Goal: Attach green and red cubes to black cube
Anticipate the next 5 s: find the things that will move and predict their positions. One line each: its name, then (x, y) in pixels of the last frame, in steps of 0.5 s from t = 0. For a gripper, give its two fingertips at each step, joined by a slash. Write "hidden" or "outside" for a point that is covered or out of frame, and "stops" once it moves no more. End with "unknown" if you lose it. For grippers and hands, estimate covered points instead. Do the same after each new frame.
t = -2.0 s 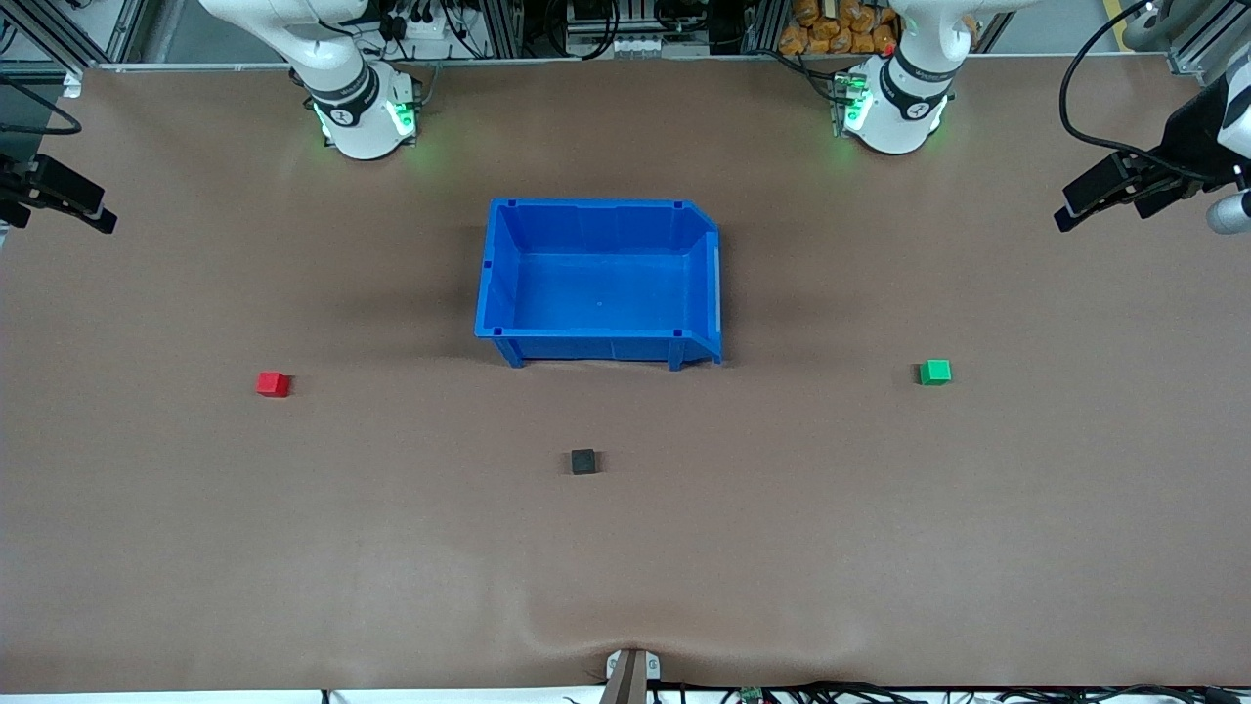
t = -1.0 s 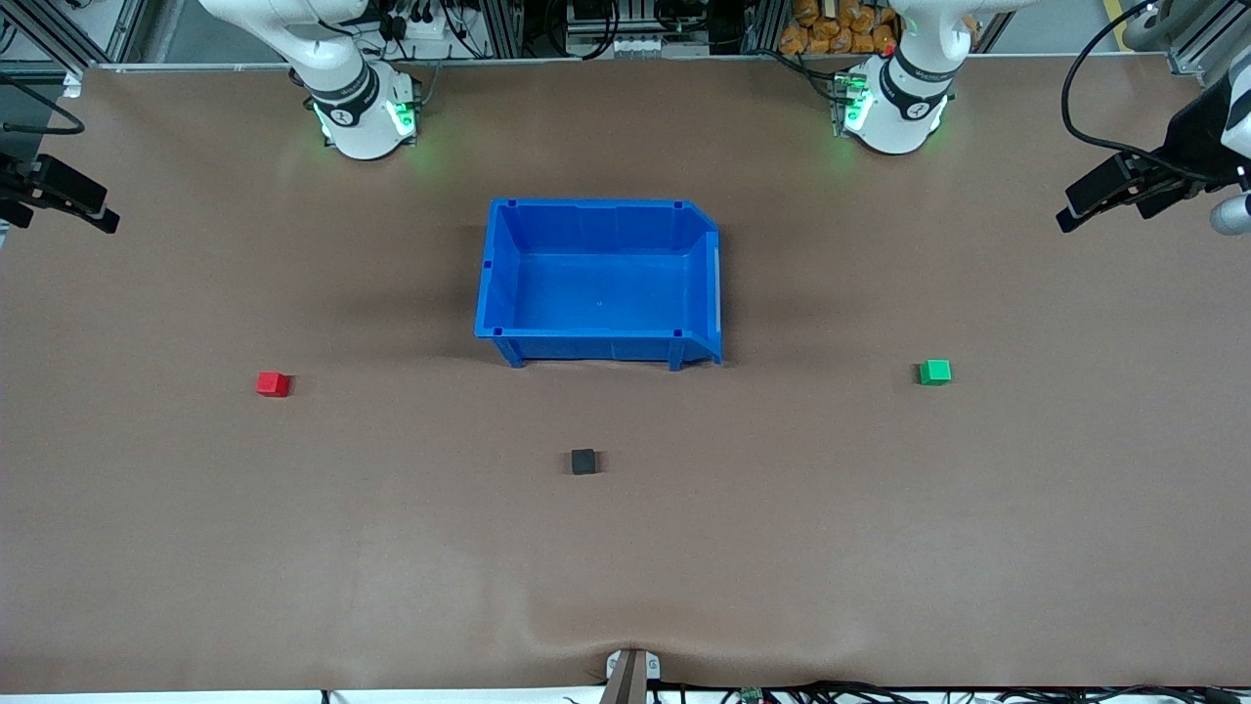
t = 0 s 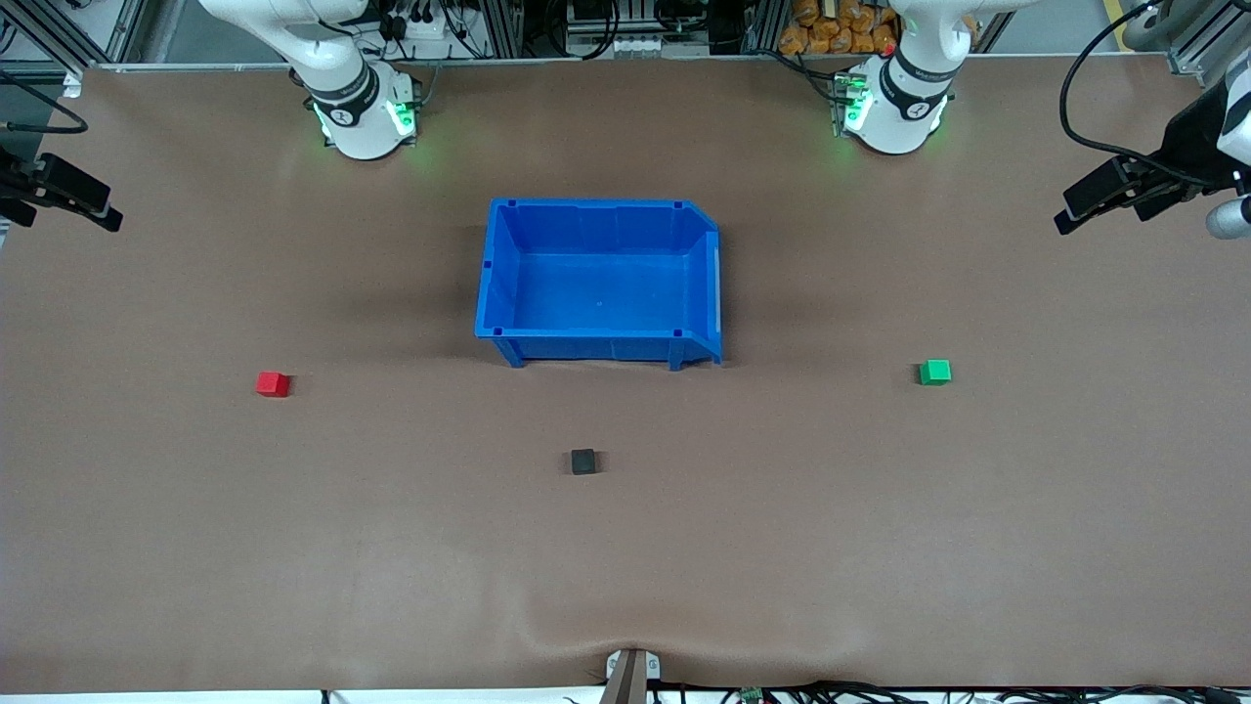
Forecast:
robot's left gripper: (1068, 232)/(1144, 218) (1068, 232)/(1144, 218) (1068, 232)/(1144, 219) (1066, 234)/(1142, 220) (1059, 243)/(1134, 229) (1060, 244)/(1134, 230) (1063, 248)/(1137, 234) (1064, 255)/(1139, 241) (1062, 262)/(1135, 249) (1055, 270)/(1128, 256) (1041, 284)/(1112, 270)

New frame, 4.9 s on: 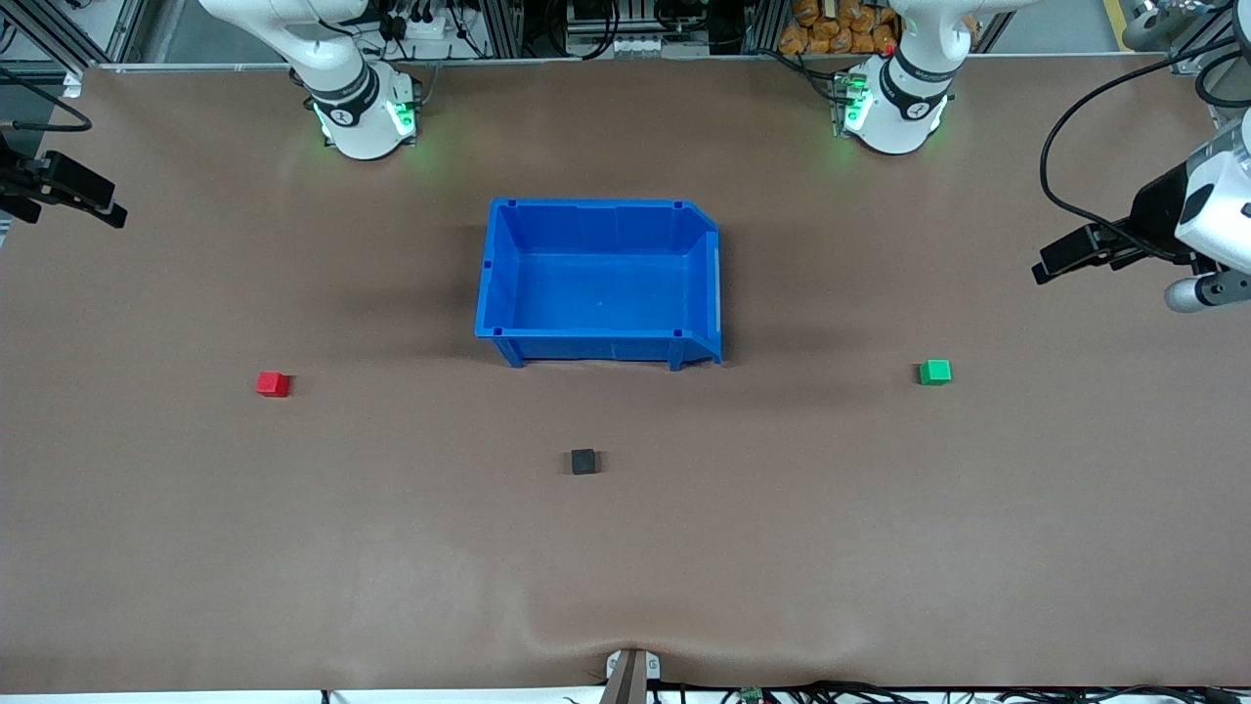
robot's left gripper: (1045, 282)/(1115, 268) (1033, 292)/(1102, 278) (1024, 292)/(1092, 278) (1007, 300)/(1072, 286) (1000, 297)/(1065, 283) (993, 301)/(1056, 287) (980, 308)/(1042, 295) (968, 316)/(1028, 303) (956, 329)/(1014, 317) (948, 339)/(1005, 327) (945, 346)/(1002, 334)
robot's right gripper: (42, 216)/(121, 220) (43, 216)/(122, 220) (43, 216)/(123, 220) (43, 216)/(123, 220) (47, 216)/(127, 220) (46, 216)/(126, 220) (49, 218)/(129, 222) (55, 222)/(134, 226) (73, 233)/(149, 236) (79, 243)/(153, 247) (72, 252)/(145, 258)

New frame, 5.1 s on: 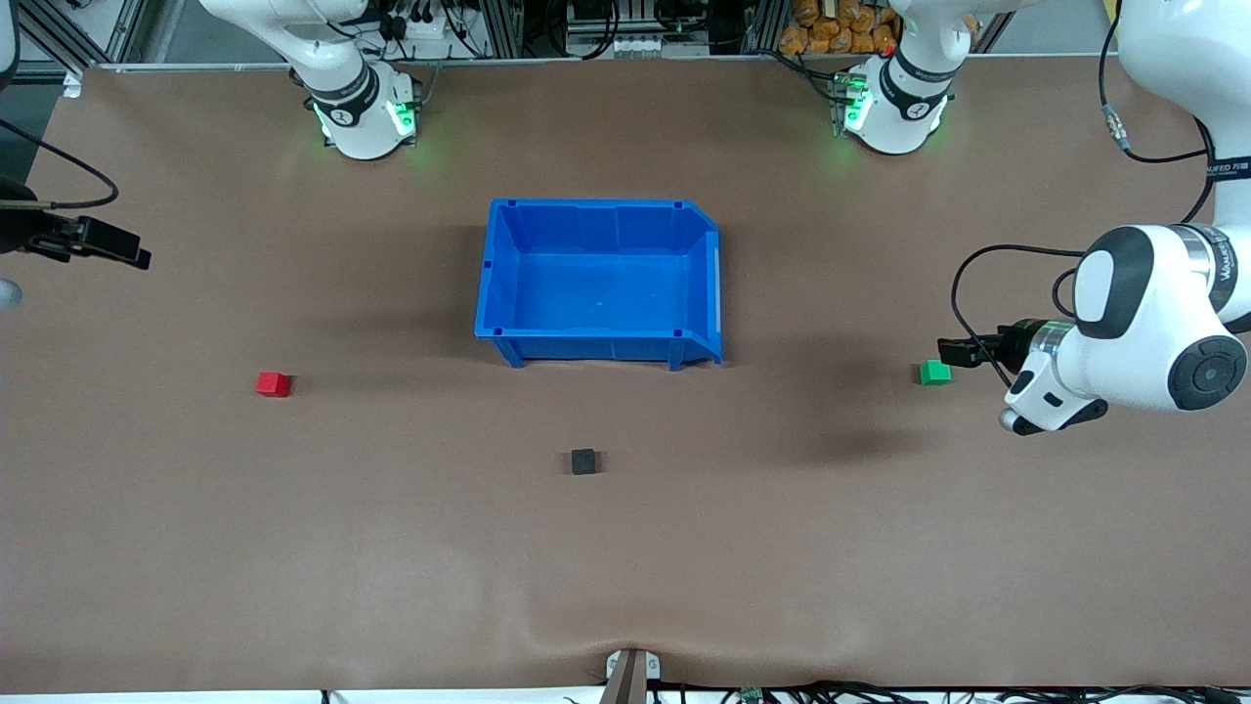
robot's left gripper: (945, 347)/(1001, 335) (936, 356)/(992, 345) (926, 363)/(981, 354) (927, 375)/(983, 367) (925, 384)/(980, 376) (922, 383)/(974, 376) (920, 379)/(972, 372) (919, 379)/(971, 372) (921, 377)/(964, 372) stops
robot's right gripper: (73, 254)/(146, 261) (82, 265)/(154, 271) (81, 266)/(153, 272) (93, 279)/(164, 285) (124, 309)/(190, 315) (129, 309)/(194, 315) (144, 311)/(207, 317) (159, 324)/(220, 330) (173, 343)/(231, 351) stops

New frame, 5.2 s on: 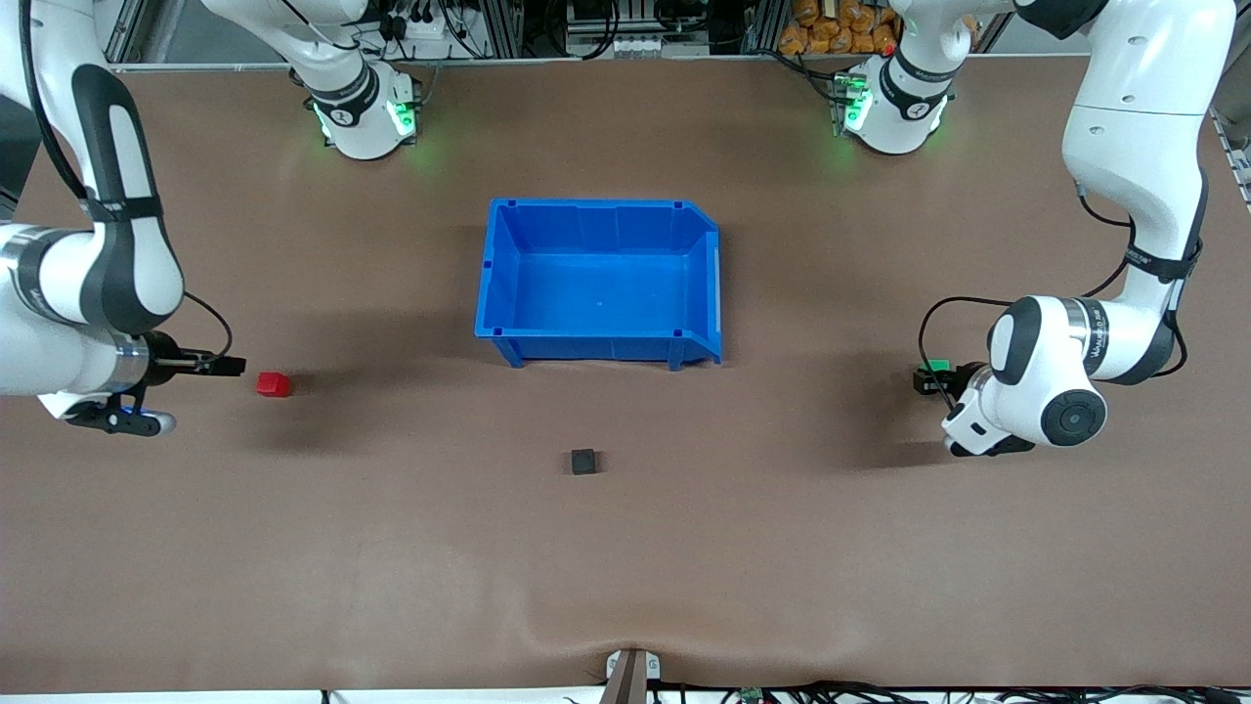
green cube: (934, 372) (934, 372) (934, 372) (934, 372) (934, 372) (934, 375) (934, 381) (934, 386) (928, 387) (915, 386) (882, 384)
robot's left gripper: (924, 377)/(960, 374) (922, 377)/(957, 375) (923, 378)/(953, 375) (926, 377)/(948, 375) (926, 377)/(948, 375) (926, 379)/(947, 377) (931, 388)/(953, 386) (926, 392)/(947, 389) (920, 393)/(941, 388) (908, 393)/(929, 385) (876, 392)/(896, 382)
robot's right gripper: (185, 354)/(240, 363) (201, 365)/(254, 373) (212, 370)/(263, 378) (223, 380)/(273, 387) (233, 382)/(283, 388) (239, 384)/(285, 389) (251, 384)/(282, 387) (256, 383)/(279, 386) stops

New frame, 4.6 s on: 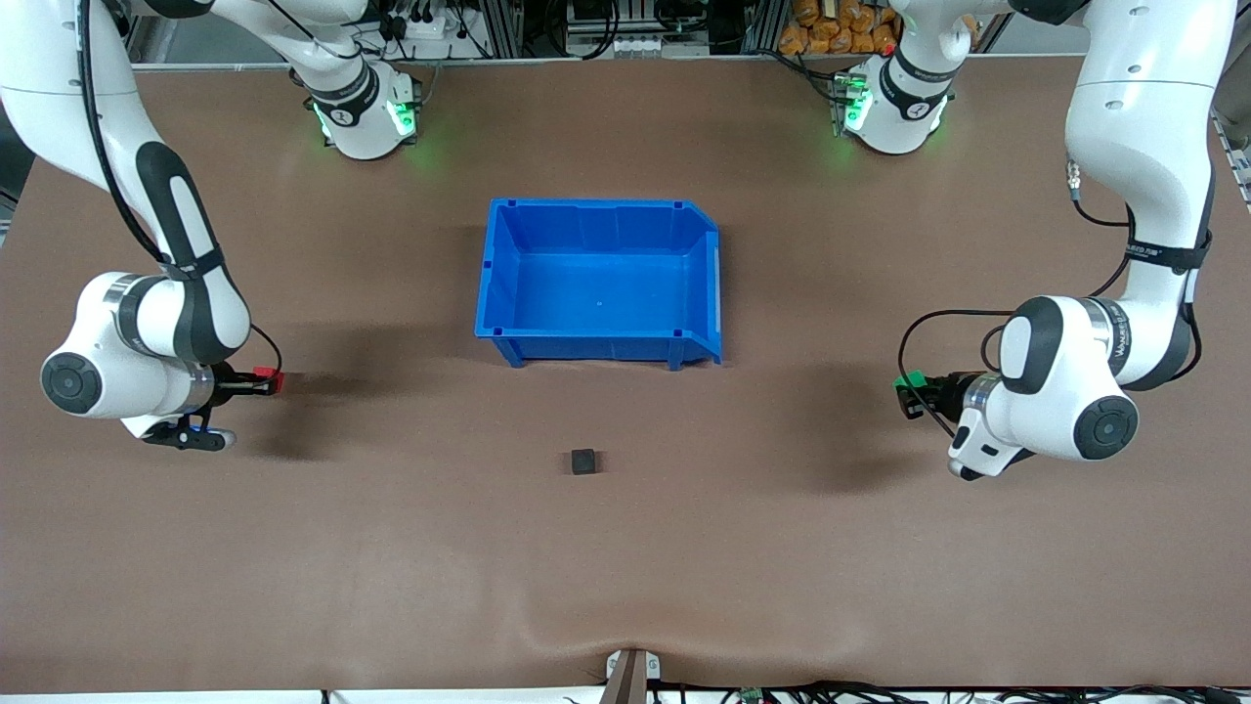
red cube: (268, 379) (274, 375) (288, 373) (303, 371) (317, 370) (332, 371) (343, 376) (356, 382) (377, 392) (397, 402) (412, 411)
green cube: (911, 385) (870, 383) (838, 384) (807, 385) (786, 388) (772, 394) (765, 401) (759, 410) (740, 418) (721, 426) (711, 436)
robot's left gripper: (904, 393)/(924, 385) (861, 390)/(881, 380) (814, 385)/(833, 373) (796, 389)/(813, 374) (778, 399)/(790, 380) (766, 403)/(776, 382) (762, 409)/(769, 387) (764, 418)/(770, 395) (736, 427)/(737, 404) (723, 431)/(723, 408) (711, 443)/(709, 420)
robot's right gripper: (251, 379)/(271, 381) (259, 371)/(279, 377) (277, 365)/(296, 373) (292, 360)/(309, 371) (310, 362)/(326, 376) (321, 363)/(334, 378) (333, 368)/(345, 386) (348, 372)/(357, 391) (364, 383)/(371, 404) (384, 388)/(388, 410) (408, 397)/(409, 420)

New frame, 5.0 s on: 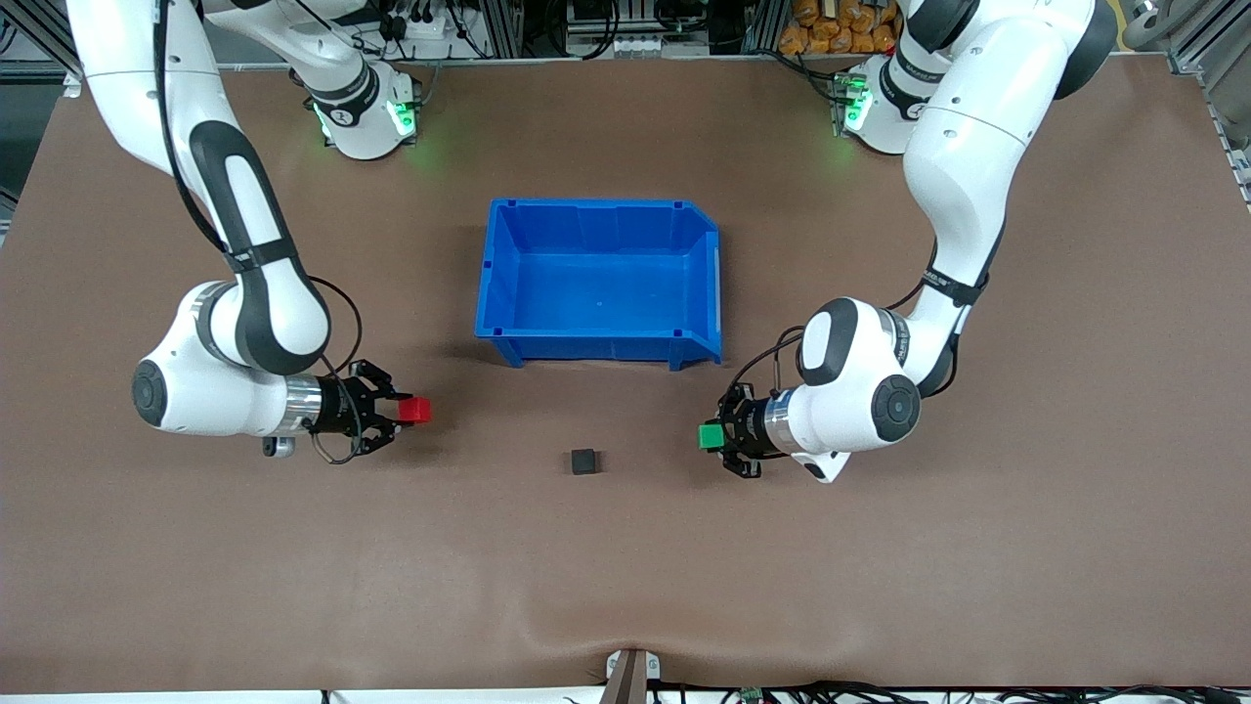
red cube: (412, 411) (441, 416) (469, 421) (497, 426) (512, 426) (526, 437) (536, 446) (546, 453) (551, 459) stops
green cube: (711, 436) (702, 442) (691, 448) (666, 451) (645, 456) (630, 460) (623, 462) (616, 459) (609, 458) stops
robot's left gripper: (711, 443)/(709, 420) (705, 450)/(703, 426) (689, 457)/(687, 433) (666, 459)/(665, 436) (644, 466)/(643, 444) (628, 470)/(627, 448) (623, 470)/(622, 448) (615, 468)/(615, 447) (608, 466)/(607, 445) (607, 469)/(606, 444) (612, 483)/(612, 433)
robot's right gripper: (408, 397)/(409, 420) (435, 405)/(434, 428) (465, 408)/(464, 431) (496, 413)/(493, 436) (512, 413)/(508, 436) (530, 426)/(525, 448) (537, 433)/(533, 455) (545, 440)/(540, 462) (548, 447)/(543, 469) stops

